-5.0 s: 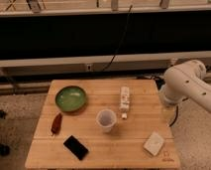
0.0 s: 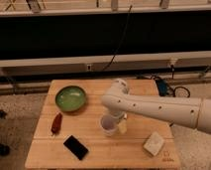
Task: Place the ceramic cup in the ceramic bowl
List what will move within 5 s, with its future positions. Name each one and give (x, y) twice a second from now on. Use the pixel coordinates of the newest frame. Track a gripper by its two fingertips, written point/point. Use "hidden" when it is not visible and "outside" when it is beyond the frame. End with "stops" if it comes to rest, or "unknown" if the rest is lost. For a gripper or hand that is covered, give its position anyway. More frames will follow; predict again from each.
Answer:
robot's right gripper: (122, 133)/(106, 116) (121, 134)/(105, 117) (121, 134)/(105, 117) (119, 133)/(103, 116) (117, 129)/(100, 113) (118, 130)/(101, 113) (123, 140)/(103, 121) (126, 142)/(107, 124) (127, 142)/(108, 124) (125, 143)/(106, 126) (119, 141)/(107, 131)

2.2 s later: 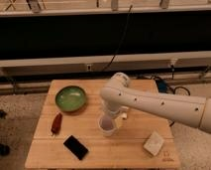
white cup: (107, 125) (107, 125) (107, 125) (107, 125) (107, 125) (107, 125) (107, 124) (106, 122) (104, 120) (103, 117) (102, 115)
robot's right gripper: (117, 129)/(100, 112) (120, 134)/(102, 116) (125, 142)/(105, 124) (127, 141)/(107, 123) (126, 143)/(107, 125) (124, 143)/(105, 127) (117, 139)/(109, 132) (113, 136)/(112, 135) (112, 134)/(111, 133) (111, 132)/(109, 131) (109, 130)/(108, 129)

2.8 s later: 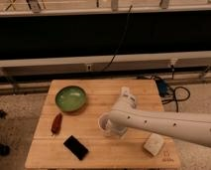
white cup: (107, 125) (106, 123) (105, 120) (103, 118) (102, 116) (101, 114) (99, 112) (98, 110) (97, 108) (95, 106) (94, 104)
robot's right gripper: (119, 141)/(107, 131) (114, 137)/(112, 135) (113, 135)/(111, 134) (111, 133)/(110, 132) (109, 131)/(108, 130) (108, 129)/(107, 128) (107, 127)/(106, 126) (106, 124)/(104, 123) (104, 121)/(103, 121) (102, 117)/(101, 116) (99, 110)/(98, 109)

